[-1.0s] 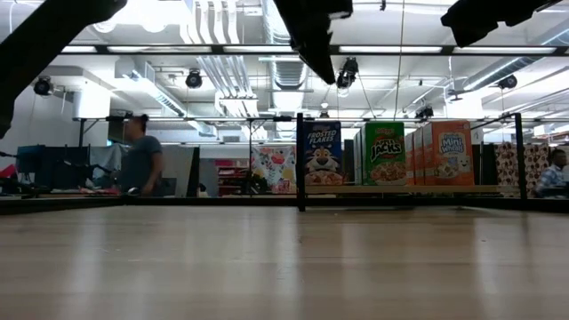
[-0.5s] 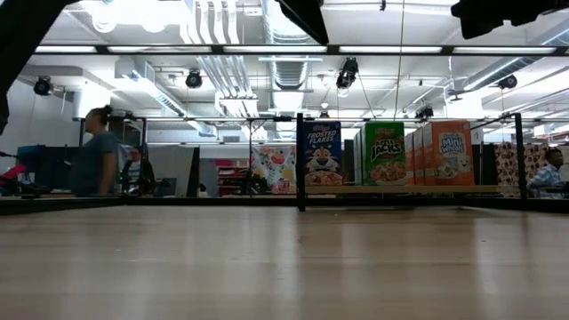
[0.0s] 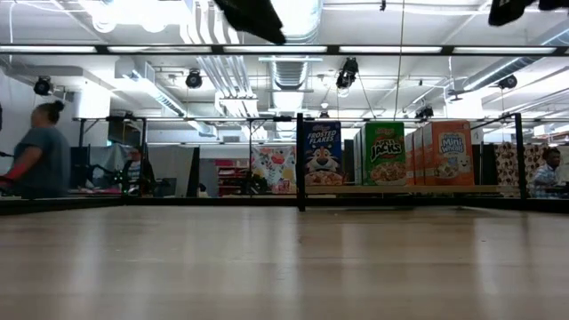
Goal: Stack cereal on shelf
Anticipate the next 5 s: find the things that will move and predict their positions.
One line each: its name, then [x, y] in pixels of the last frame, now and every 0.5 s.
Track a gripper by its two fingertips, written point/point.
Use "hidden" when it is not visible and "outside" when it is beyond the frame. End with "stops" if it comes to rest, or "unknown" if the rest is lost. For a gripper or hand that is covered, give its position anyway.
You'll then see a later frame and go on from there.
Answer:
robot's left gripper: [288, 41]/[285, 29] [208, 21]/[199, 2] [152, 34]/[138, 14] [136, 54]/[120, 36] [143, 82]/[129, 66] stops
robot's right gripper: outside outside outside outside/[485, 0] [472, 38]/[472, 38] [467, 64]/[467, 64] [466, 69]/[466, 69] stops

